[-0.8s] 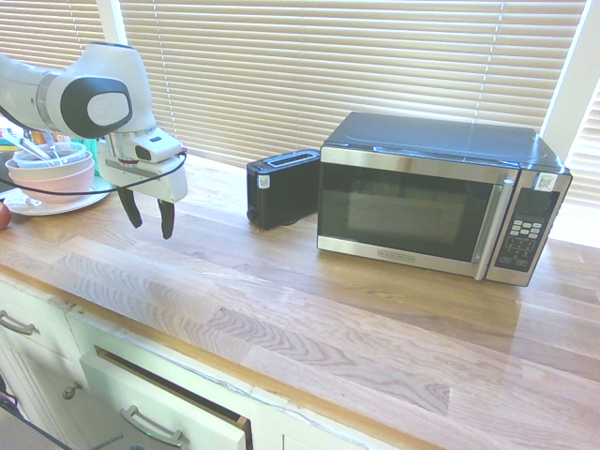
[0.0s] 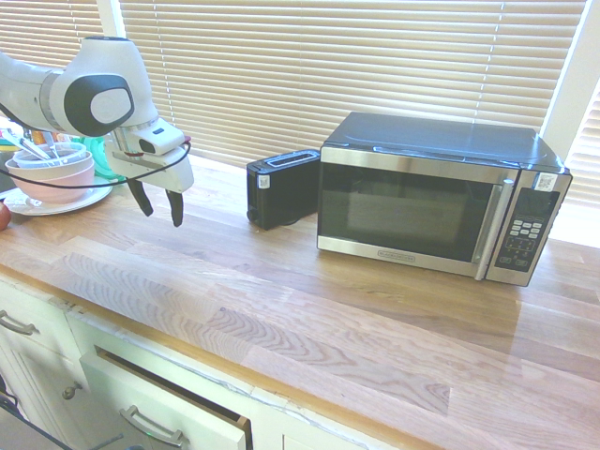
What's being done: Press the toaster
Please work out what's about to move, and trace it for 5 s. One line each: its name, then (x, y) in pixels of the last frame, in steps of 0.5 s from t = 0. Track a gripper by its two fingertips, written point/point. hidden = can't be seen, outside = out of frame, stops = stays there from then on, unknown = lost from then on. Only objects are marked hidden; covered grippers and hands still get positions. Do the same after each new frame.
gripper: (178, 221)/(150, 212) (203, 199)/(177, 191) (221, 175)/(196, 171) (233, 166)/(209, 161) (243, 160)/(220, 155) (245, 160)/(225, 157) (245, 159)/(234, 157) (241, 159)/(240, 159) (243, 159)/(243, 159) (249, 163)/(249, 163) (252, 168)/(252, 168)

